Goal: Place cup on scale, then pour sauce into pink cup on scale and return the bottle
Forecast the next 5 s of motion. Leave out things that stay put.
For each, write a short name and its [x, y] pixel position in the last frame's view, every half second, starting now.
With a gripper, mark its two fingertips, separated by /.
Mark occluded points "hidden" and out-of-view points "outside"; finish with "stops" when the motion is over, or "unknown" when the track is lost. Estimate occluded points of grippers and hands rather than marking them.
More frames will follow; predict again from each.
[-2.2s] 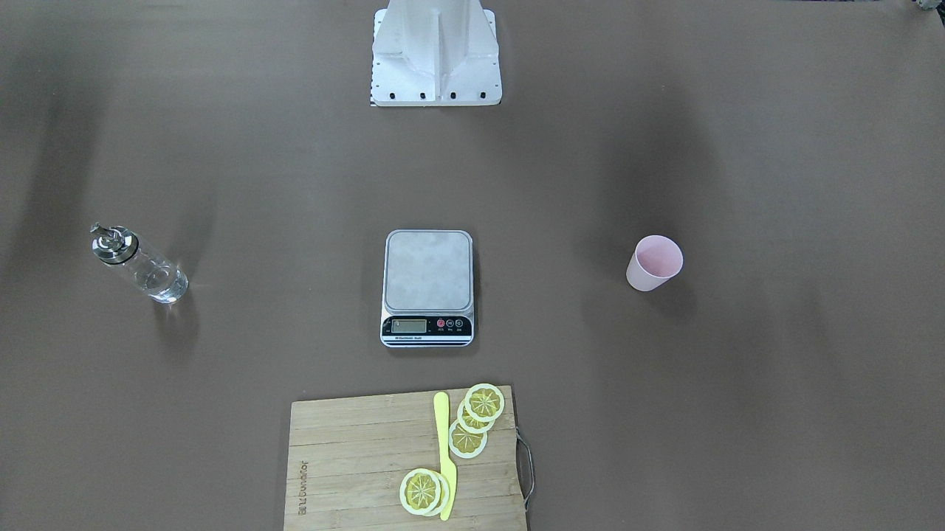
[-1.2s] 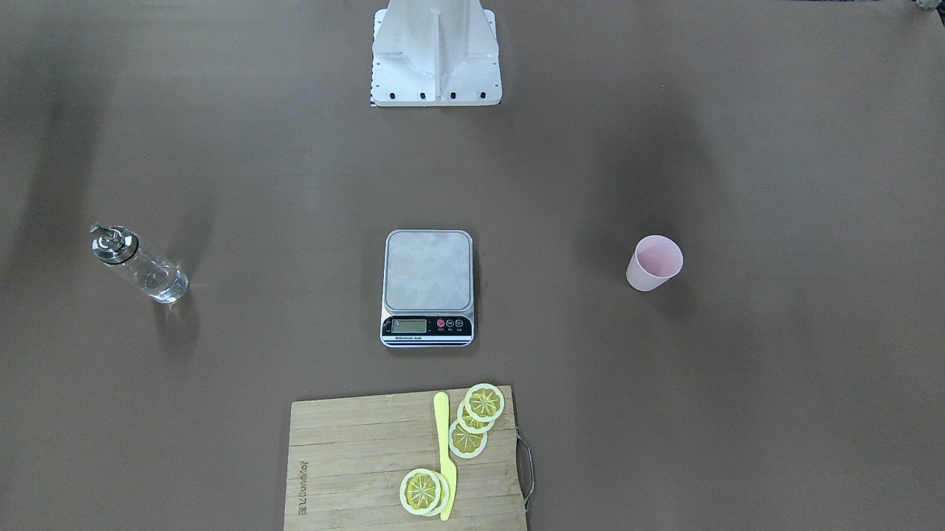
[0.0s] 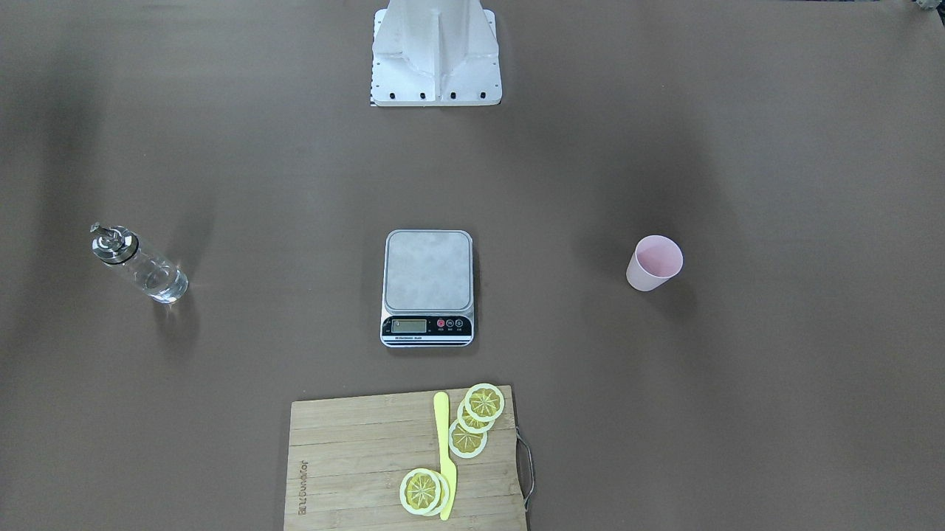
pink cup: [654, 263] [654, 263] [654, 263] [654, 263] [654, 263] [654, 263] [651, 263] [642, 263] [633, 264] [589, 259] [494, 247]
robot's left gripper: outside outside outside [896, 238]/[841, 226] [760, 245]/[712, 237] [692, 257]/[649, 251] [681, 261]/[652, 258] [668, 262]/[666, 262] [649, 265]/[648, 265] [589, 265]/[588, 265] [521, 244]/[520, 244]

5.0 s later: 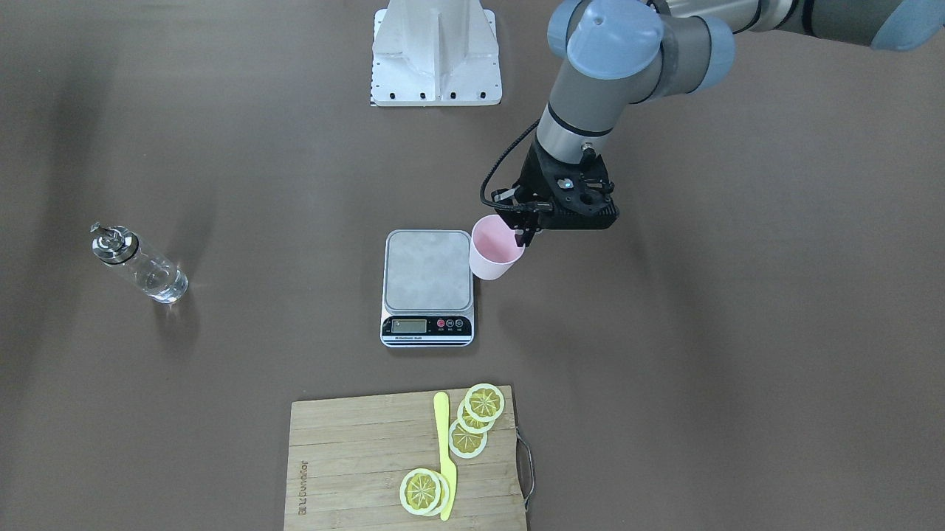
pink cup: [496, 246] [457, 259] [439, 262] [434, 260] stops
robot's left gripper: [524, 245]/[523, 245] [471, 247]/[470, 247] [461, 256]/[460, 257] [456, 251]/[455, 251] [457, 252]/[456, 252] [454, 251]/[453, 251] [451, 248]/[450, 248] [468, 245]/[429, 244] [529, 217]/[470, 210] [747, 229]/[682, 213] outside/[913, 212]
robot's right gripper: outside outside outside outside outside outside outside outside outside outside [31, 151]/outside

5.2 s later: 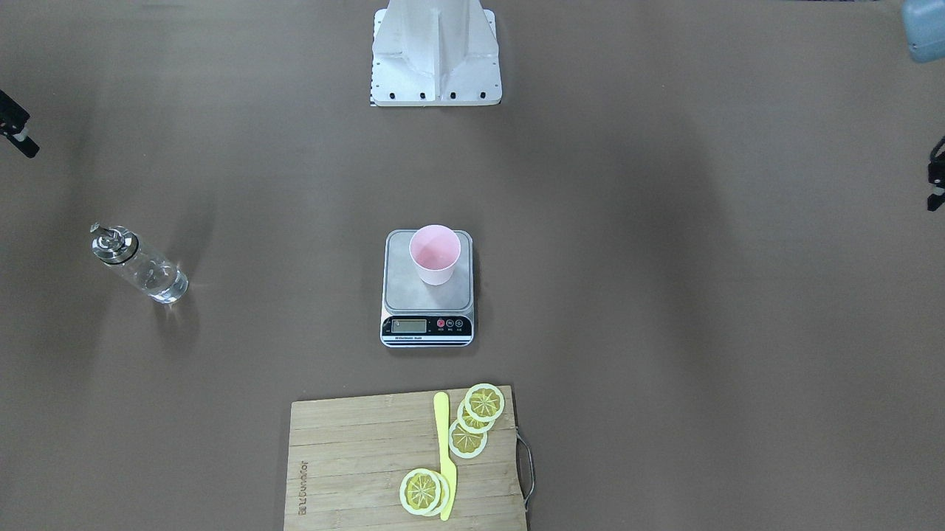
robot's right gripper: [59, 163]/[2, 169] [110, 187]/[51, 187] [128, 191]/[68, 193] [159, 197]/[100, 200] [171, 207]/[113, 210] [174, 228]/[118, 234] [182, 245]/[126, 251] [182, 254]/[126, 259] [182, 261]/[124, 267] [185, 274]/[127, 279] [181, 277]/[123, 282]

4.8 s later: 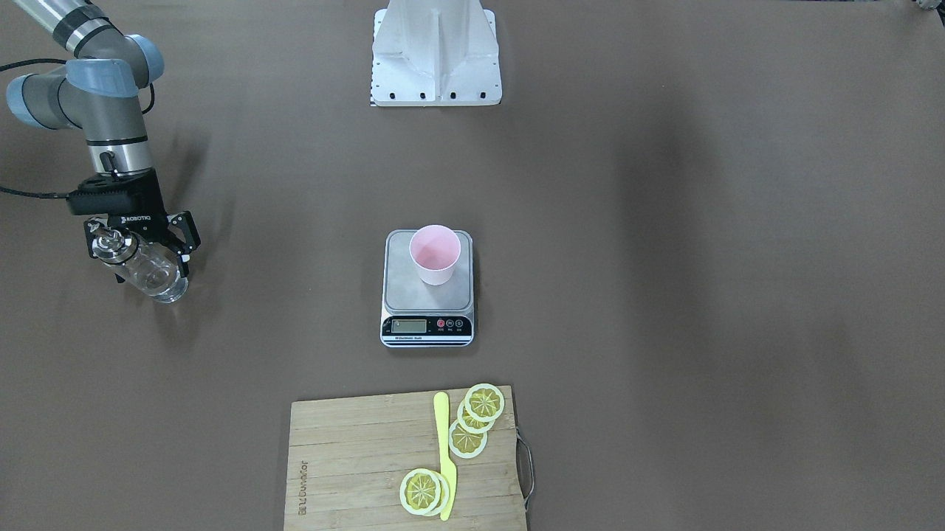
clear glass bottle with metal spout: [142, 265] [142, 265] [144, 267] [142, 265] [138, 263] [135, 261] [142, 253] [151, 243] [183, 232] [214, 220] [243, 213]
robot's right gripper: [182, 276]/[123, 281] [184, 279]/[126, 284] [180, 286]/[138, 289] [180, 285]/[139, 289] [175, 286]/[133, 290] [175, 283]/[132, 287] [173, 281]/[129, 285] [192, 266]/[144, 265] [219, 260]/[171, 253] [237, 245]/[190, 234] [249, 232]/[205, 218]

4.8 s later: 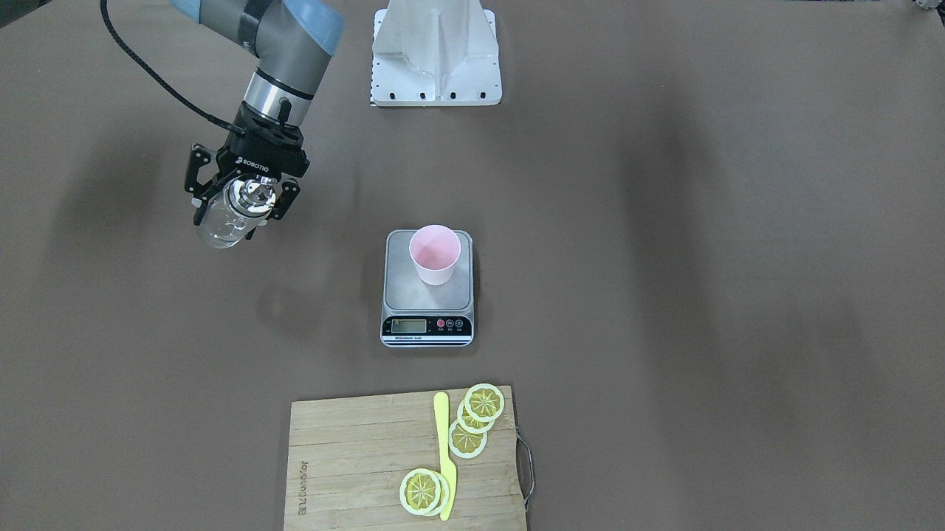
clear glass bottle with metal spout: [236, 212] [258, 215] [280, 218] [293, 220] [298, 221] [303, 220] [302, 214] [304, 211] [310, 211] [315, 211] [320, 209]
robot's right gripper: [243, 235]/[199, 222] [268, 232]/[227, 216] [281, 242]/[244, 225] [291, 242]/[257, 224] [291, 240]/[258, 222] [285, 238]/[255, 217] [274, 226]/[246, 203] [284, 226]/[259, 202] [293, 227]/[269, 203] [292, 225]/[270, 200] [292, 221]/[272, 195]

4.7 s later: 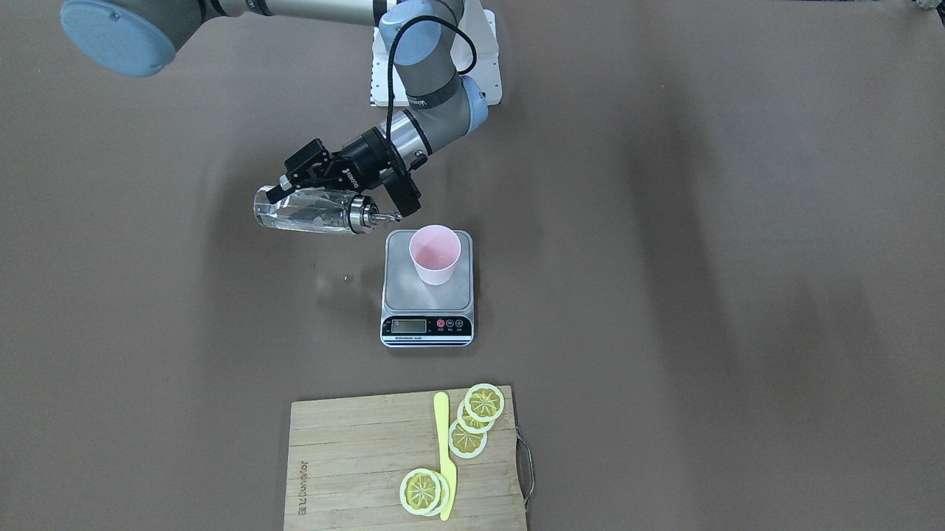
clear glass bottle with metal spout: [317, 211] [322, 207] [326, 203] [328, 201] [329, 199] [330, 195] [331, 192] [332, 188] [333, 183] stops
robot's right gripper: [290, 222]/[269, 197] [295, 222]/[276, 196] [295, 215]/[278, 188] [291, 209]/[276, 181] [295, 209]/[282, 181] [291, 204]/[280, 175] [290, 194]/[281, 165] [293, 193]/[287, 164] [294, 187]/[289, 157] [296, 178]/[294, 147] [297, 175]/[297, 144]

